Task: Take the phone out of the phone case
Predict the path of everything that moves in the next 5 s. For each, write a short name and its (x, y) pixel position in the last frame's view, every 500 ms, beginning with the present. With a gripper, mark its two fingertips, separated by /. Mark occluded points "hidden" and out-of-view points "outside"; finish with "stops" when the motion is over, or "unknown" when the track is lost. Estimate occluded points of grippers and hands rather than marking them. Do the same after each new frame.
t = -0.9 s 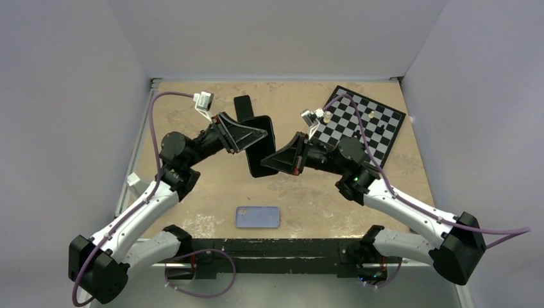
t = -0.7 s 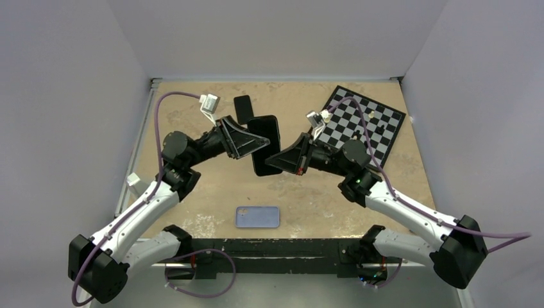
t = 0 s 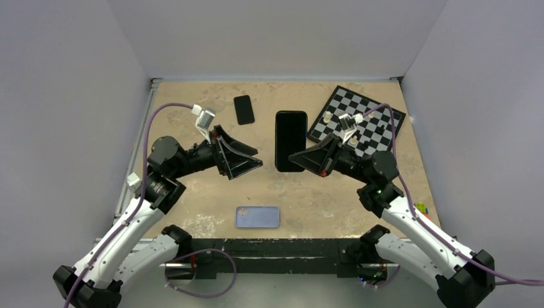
black smartphone: (291, 141) (290, 143) (290, 145) (289, 143) (300, 152) (298, 151) (298, 153) (299, 154) (294, 158) (288, 164) (279, 155)
black phone case: (291, 141) (290, 143) (290, 145) (289, 143) (248, 149) (246, 205) (251, 213) (256, 214) stops
robot's left gripper: (257, 151)/(262, 160) (272, 162)/(273, 168) (275, 162)/(276, 165) (281, 148)/(282, 148) (245, 157)/(245, 156) (241, 212)/(242, 211) (250, 219)/(250, 218) (246, 224)/(260, 208) (238, 206)/(257, 193) (277, 168)/(285, 173) (291, 160)/(291, 160)
robot's right gripper: (289, 156)/(289, 155) (289, 158)/(289, 158) (289, 159)/(289, 159) (287, 159)/(287, 158) (298, 165)/(298, 165) (298, 163)/(298, 163) (297, 165)/(298, 165) (298, 167)/(298, 166) (295, 169)/(295, 169) (288, 177)/(288, 177) (286, 173)/(286, 173)

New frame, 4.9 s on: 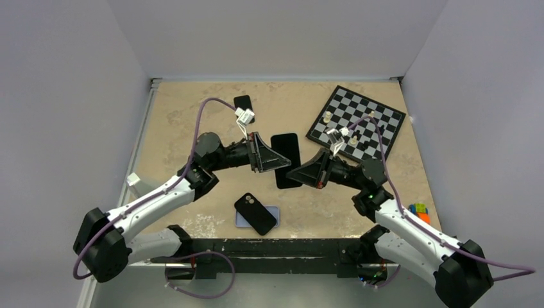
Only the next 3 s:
black smartphone: (286, 161) (246, 127) (224, 110) (225, 111) stops
robot's left gripper: (290, 160)/(291, 161) (247, 120)/(247, 120) (227, 118)/(228, 118) (225, 112)/(226, 111) (226, 112)/(231, 110) (206, 104)/(221, 98) (232, 88)/(255, 88)
robot's right gripper: (286, 174)/(286, 173) (294, 167)/(304, 165) (302, 175)/(313, 173) (305, 173)/(315, 172) (305, 172)/(314, 171) (305, 172)/(315, 171) (330, 163)/(348, 166)

